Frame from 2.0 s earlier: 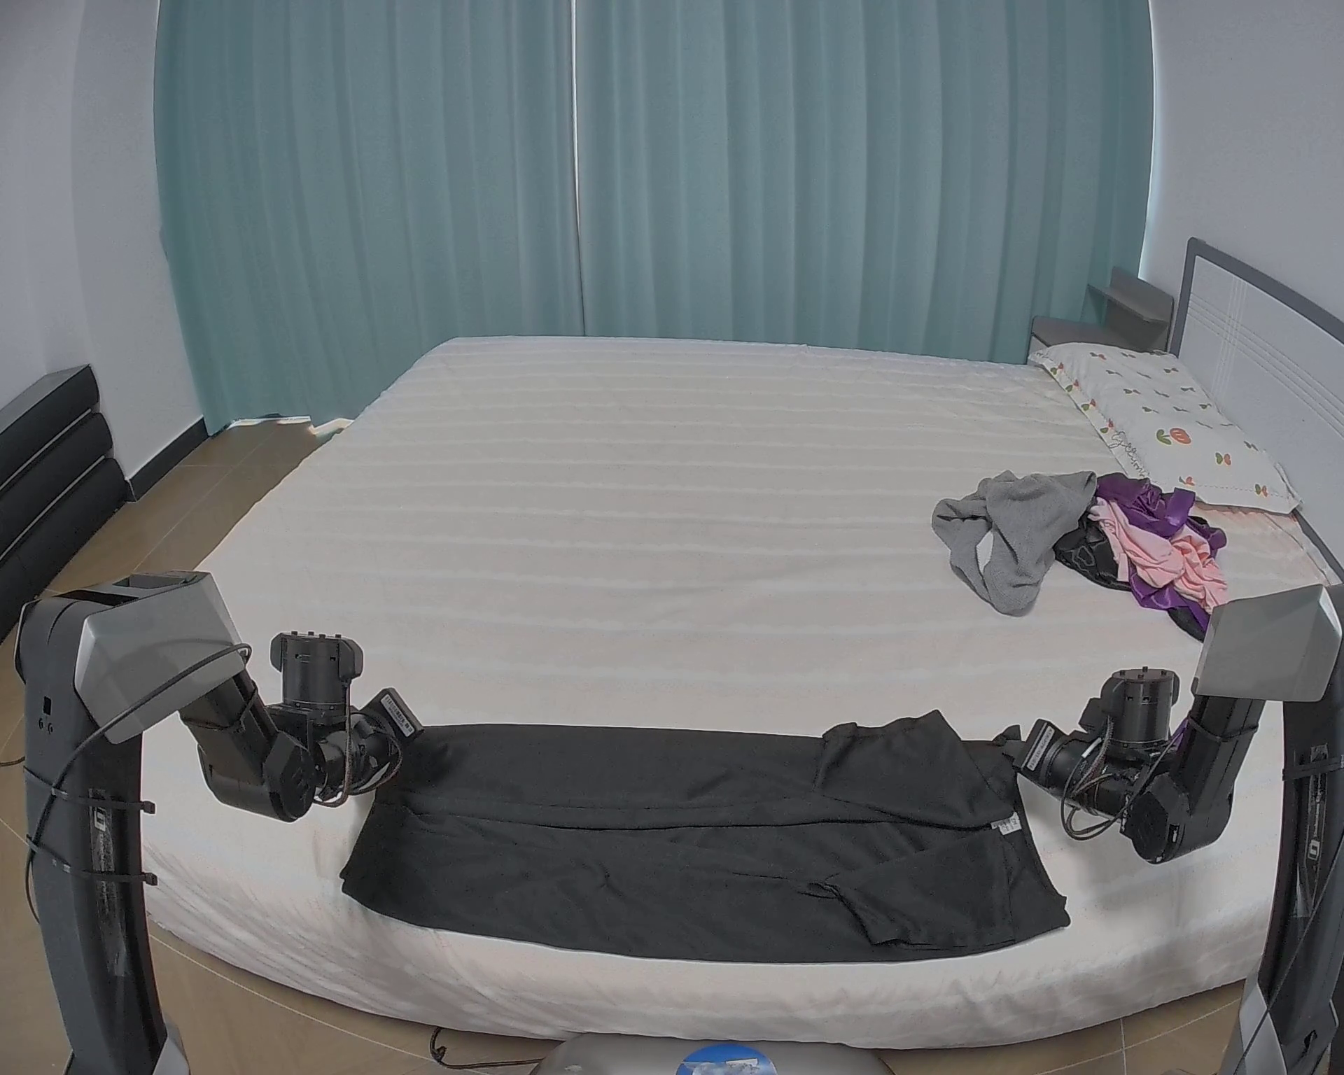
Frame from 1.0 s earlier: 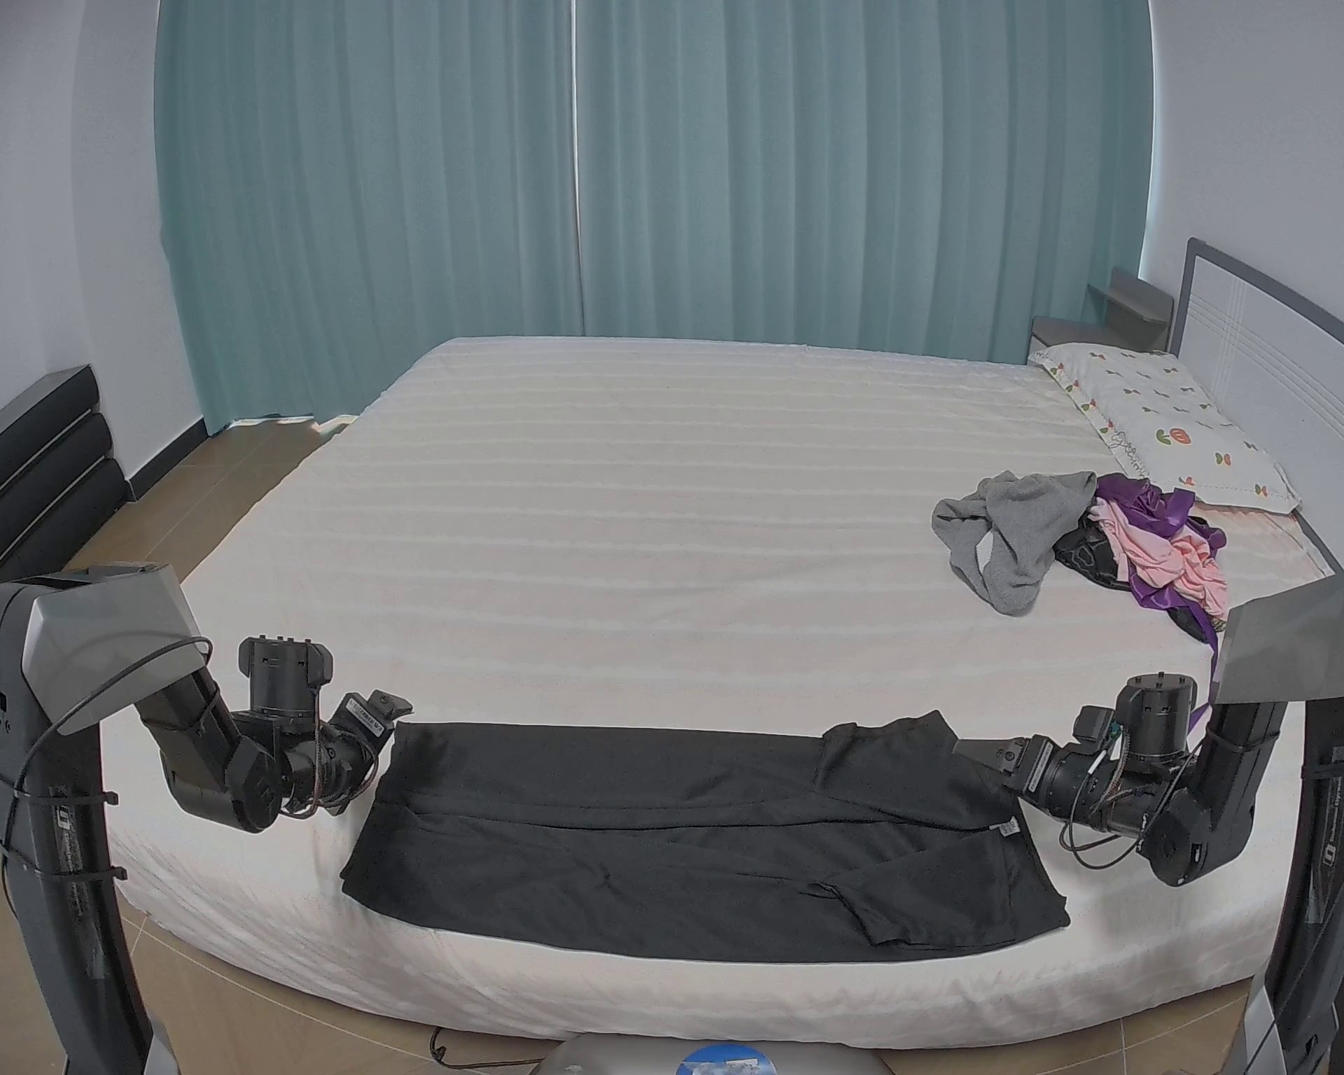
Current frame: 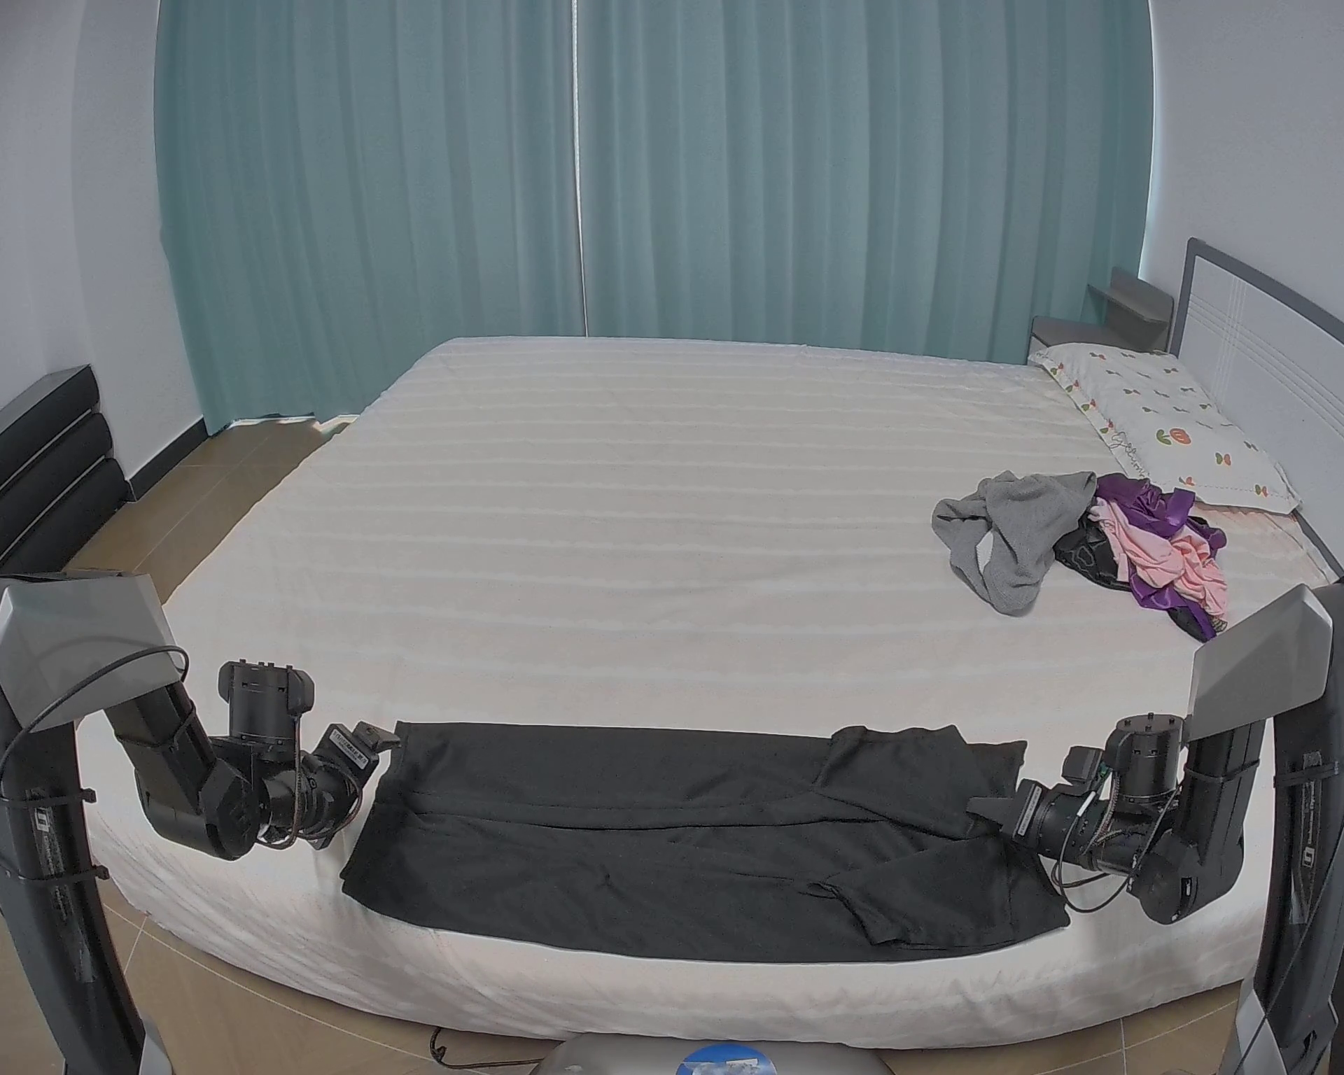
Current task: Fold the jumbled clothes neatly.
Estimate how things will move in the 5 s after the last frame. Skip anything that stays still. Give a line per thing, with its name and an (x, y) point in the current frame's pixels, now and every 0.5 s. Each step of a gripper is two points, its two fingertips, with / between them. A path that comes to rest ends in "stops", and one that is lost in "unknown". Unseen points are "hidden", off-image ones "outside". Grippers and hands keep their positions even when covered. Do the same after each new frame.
black short-sleeved garment: (710, 838) (710, 838) (710, 838) (710, 838) (710, 838) (710, 838) (710, 838) (709, 838) (700, 838) (684, 839) (673, 830)
robot's left gripper: (349, 815)/(393, 745) (355, 822)/(400, 751) (347, 805)/(390, 732) (339, 791)/(390, 725) (385, 764)/(454, 730) (377, 791)/(448, 763) (393, 803)/(458, 780) (412, 794)/(418, 792) (383, 766)/(389, 764) (356, 754)/(362, 751) (359, 754)/(364, 751)
robot's right gripper: (973, 806)/(978, 809) (967, 783)/(1016, 811) (1009, 742)/(1054, 776) (1010, 742)/(1055, 776) (1005, 748)/(1051, 782) (994, 762)/(1041, 794) stops

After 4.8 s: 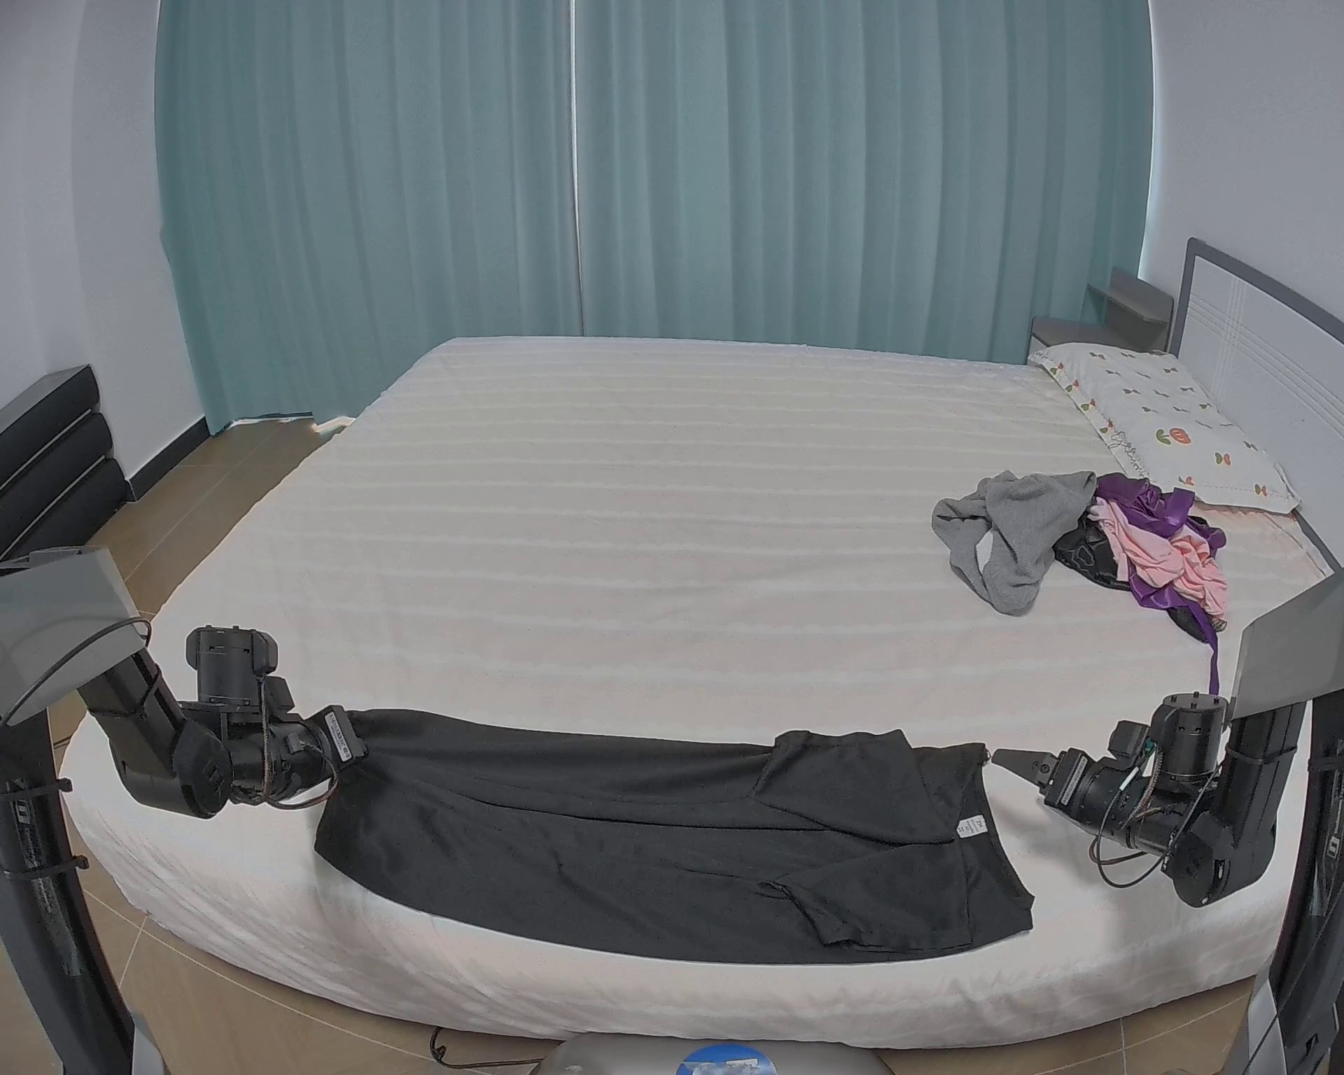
black short-sleeved garment: (674, 840) (672, 815) (653, 810) (633, 806) (609, 804) (570, 812) (530, 821) (498, 827) (500, 823) stops
robot's left gripper: (356, 752)/(361, 749) (360, 753)/(365, 750) (382, 726)/(387, 723) (401, 728)/(406, 725) (427, 712)/(433, 708) (493, 693)/(500, 689) (559, 715)/(565, 711) (579, 751)/(586, 747) (555, 774)/(632, 735) (474, 776)/(559, 723) (414, 807)/(475, 732)

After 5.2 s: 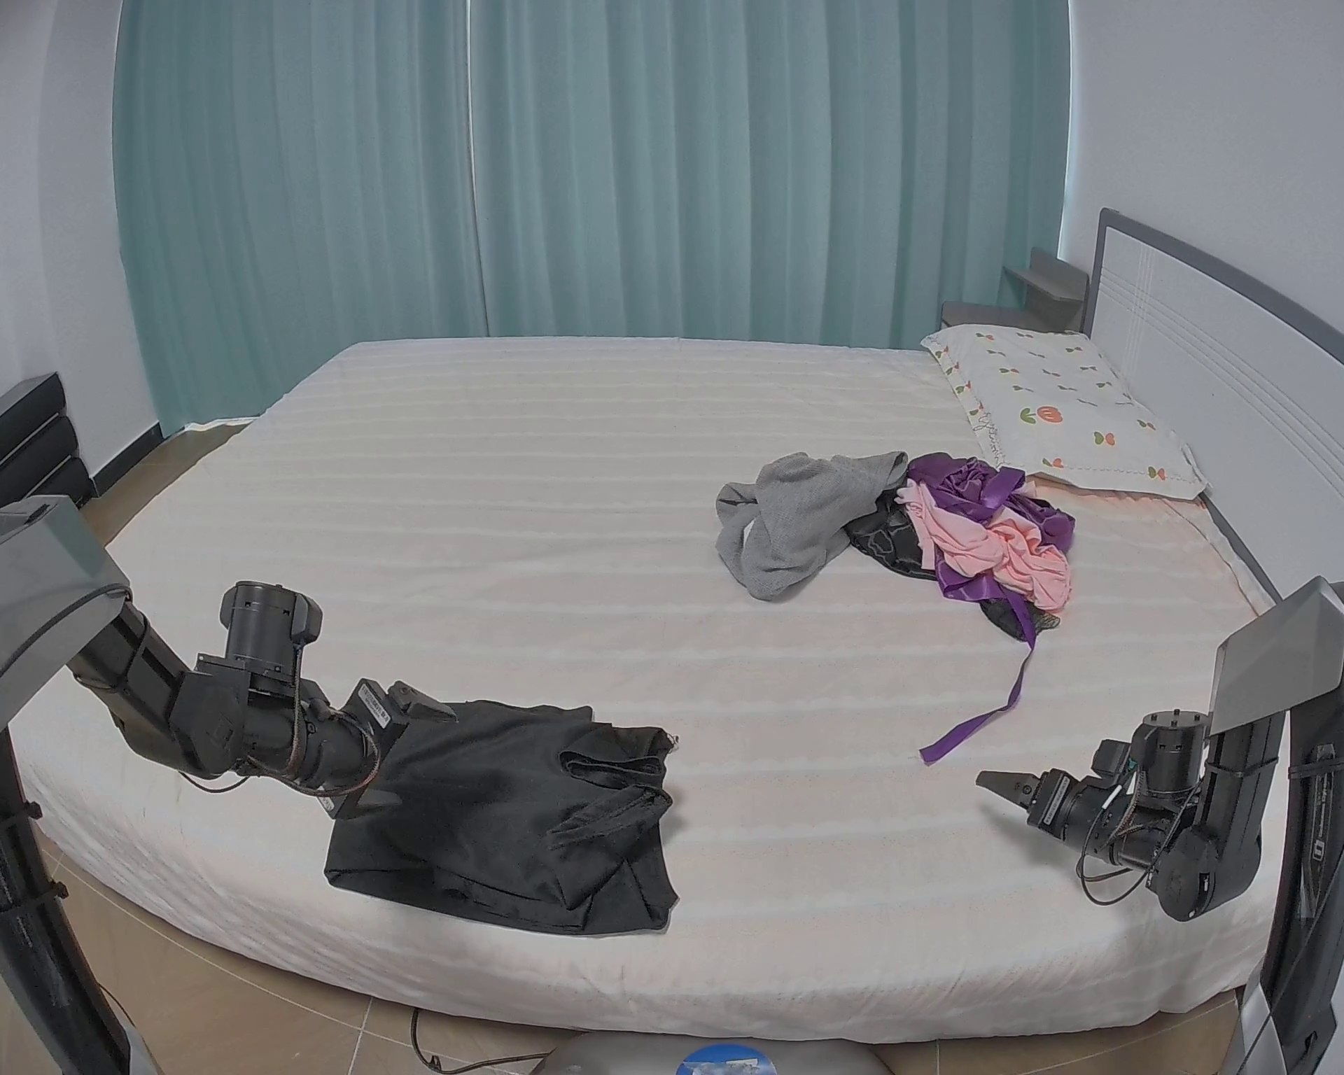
black short-sleeved garment: (508, 817) (584, 819) (691, 819) (739, 826) (746, 827) stops
robot's right gripper: (979, 782)/(1028, 812) (957, 788)/(1015, 814) (897, 810)/(972, 822) (850, 823)/(939, 824) (815, 844)/(909, 836) (844, 859)/(939, 849) (931, 840)/(1015, 842) (917, 793)/(999, 800) (853, 778)/(939, 782) (770, 787)/(858, 797) (766, 745)/(850, 762)

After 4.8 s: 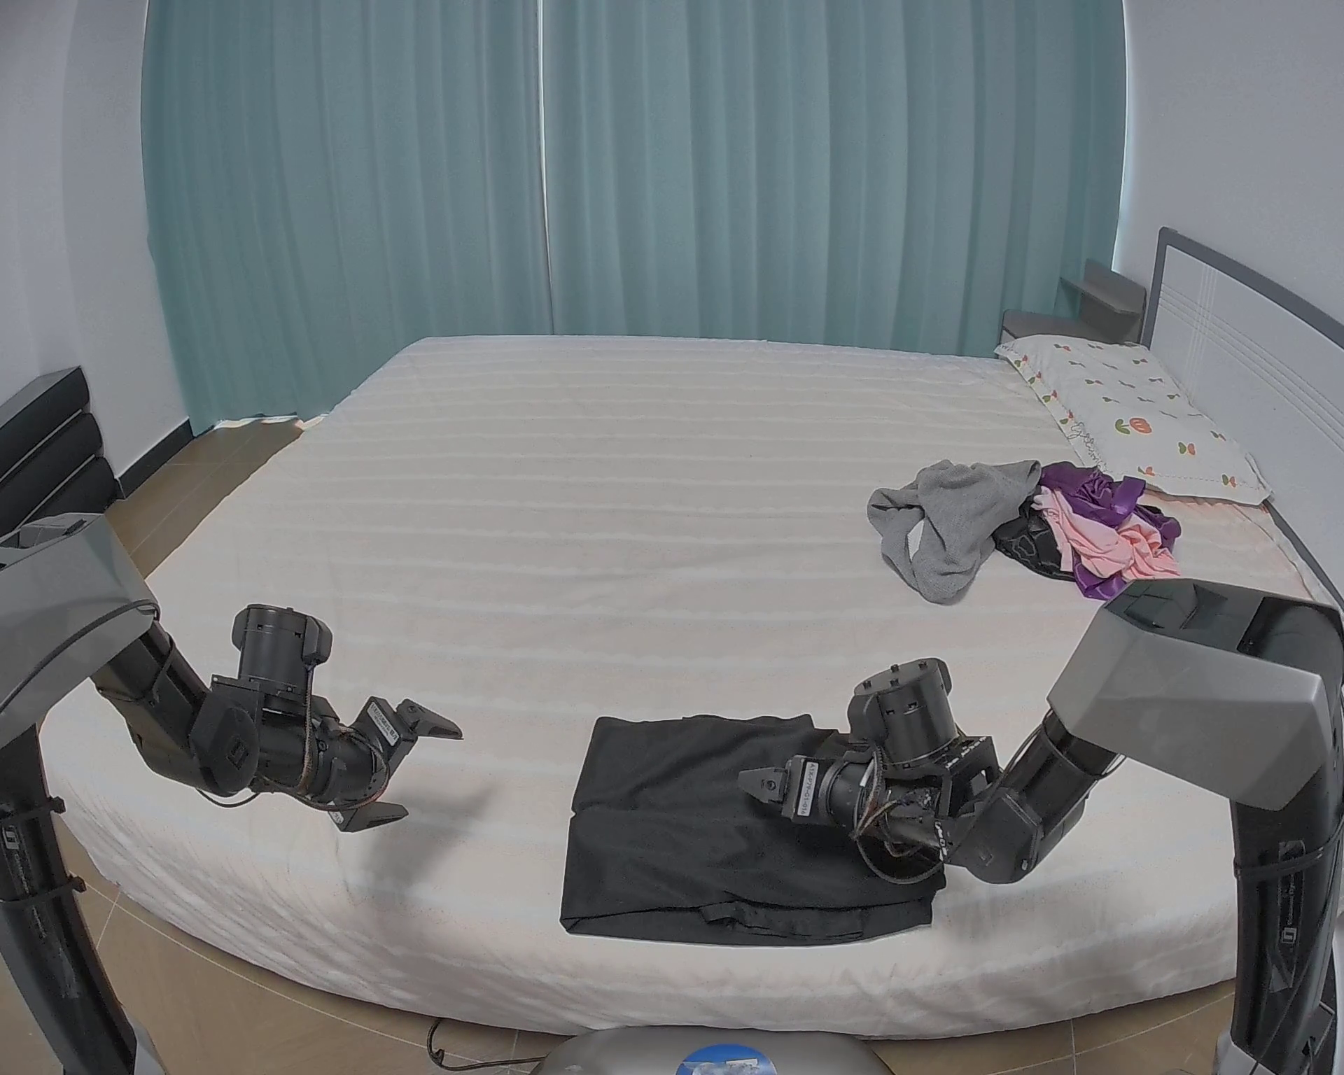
black short-sleeved garment: (750, 827) (750, 827) (751, 827) (752, 827) (754, 826) (756, 825) (755, 821) (751, 806) (748, 789) stops
robot's right gripper: (750, 781)/(838, 792) (825, 708)/(902, 733) (857, 705)/(930, 732) (898, 727)/(902, 728) (921, 722)/(925, 723) (894, 709)/(961, 737) (910, 795)/(976, 816) (895, 838)/(959, 853) (891, 823)/(937, 834) (930, 852)/(934, 852) (944, 865)/(948, 865)

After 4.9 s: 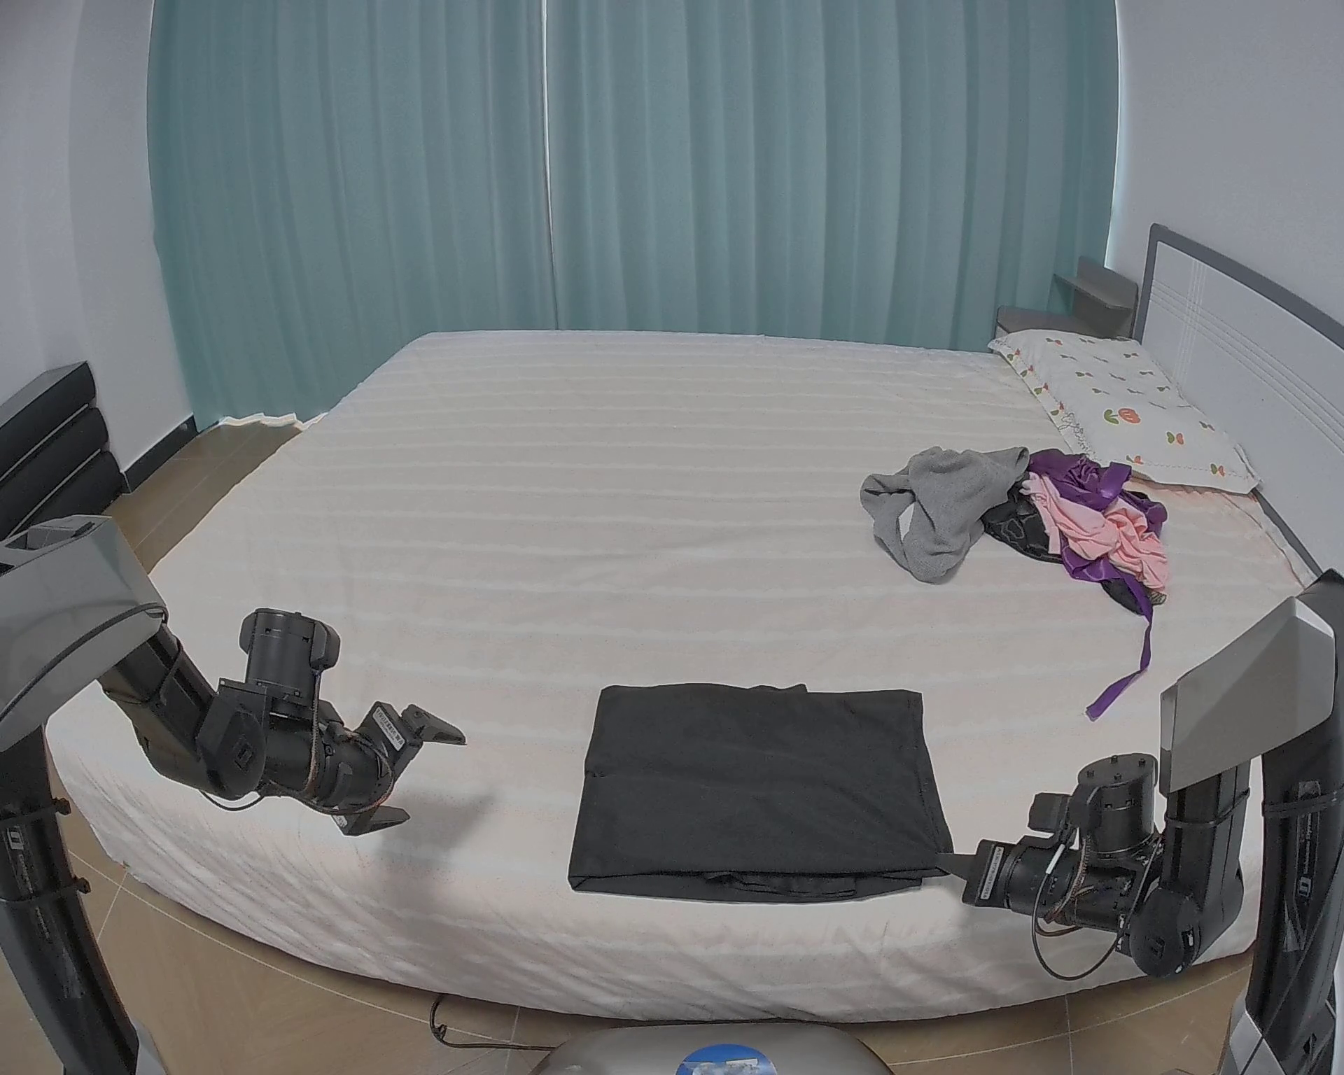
black short-sleeved garment: (756, 794) (759, 801) (761, 808) (763, 814) (764, 821) (764, 825) (764, 825) (764, 825) (764, 825) (763, 814) (761, 788)
robot's right gripper: (942, 862)/(946, 863) (924, 864)/(972, 869) (907, 759)/(966, 777) (895, 716)/(947, 747) (916, 725)/(921, 728) (927, 725)/(930, 727) (932, 725)/(935, 727) (932, 726)/(935, 728) (908, 717)/(956, 751) (922, 713)/(971, 751) (947, 738)/(997, 777)

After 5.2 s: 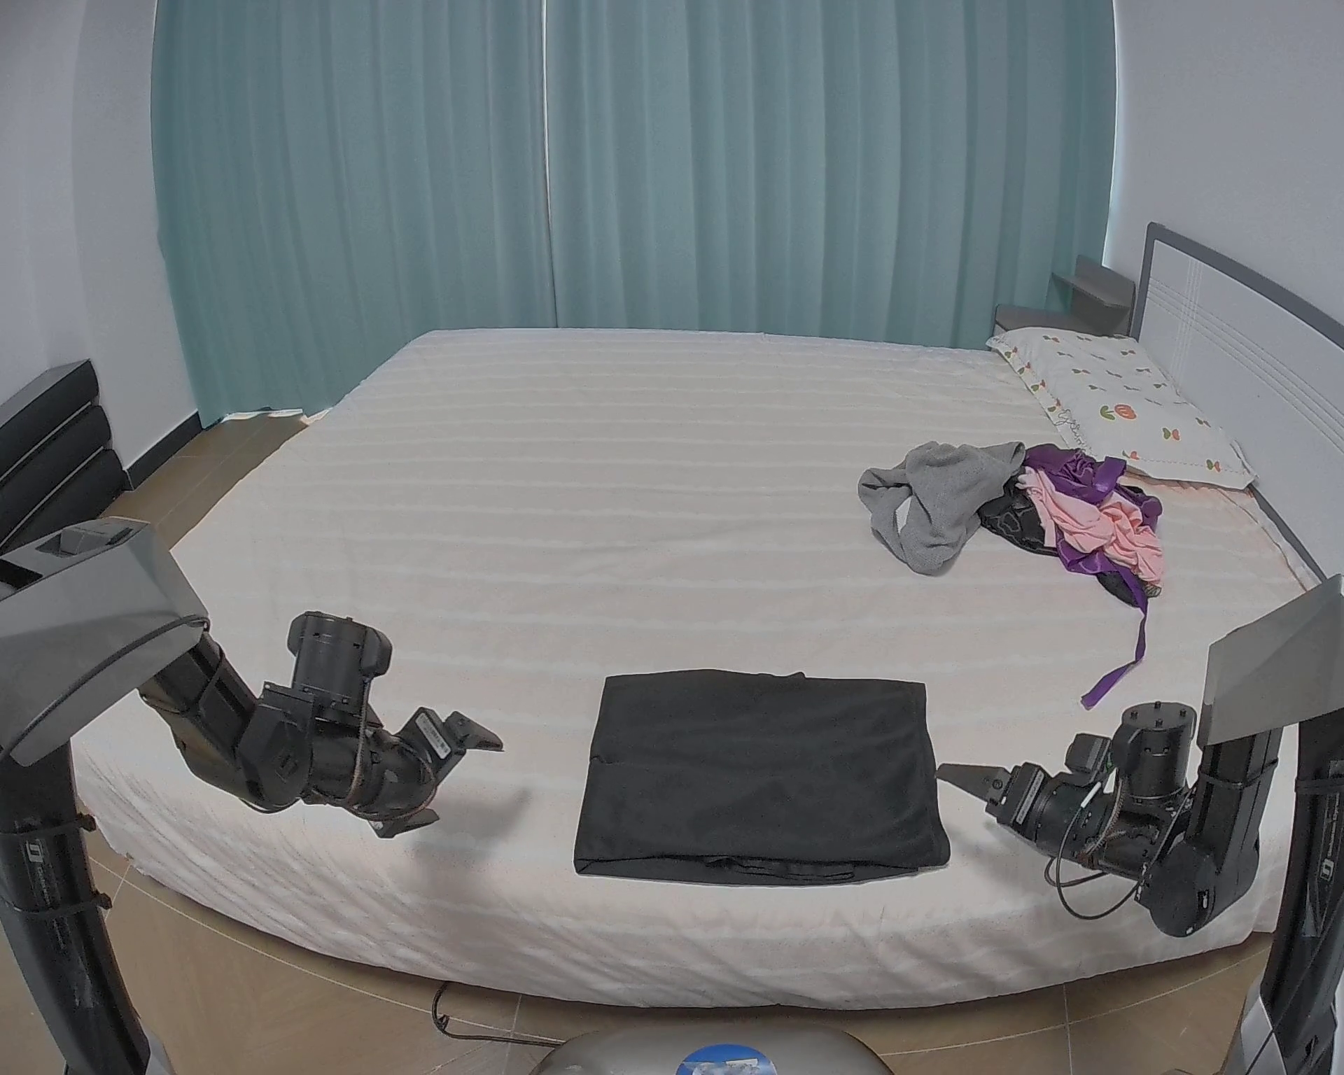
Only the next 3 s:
black short-sleeved garment: (760, 777) (760, 777) (760, 777) (756, 779) (734, 792) (712, 805) (699, 813)
robot's left gripper: (433, 816)/(495, 748) (454, 812)/(517, 746) (454, 813)/(517, 747) (454, 812)/(517, 745) (453, 808)/(513, 737) (456, 815)/(517, 745) (471, 809)/(545, 759)
robot's right gripper: (942, 773)/(990, 809) (902, 839)/(953, 862) (934, 861)/(938, 863) (918, 844)/(974, 870) (951, 801)/(1001, 837) stops

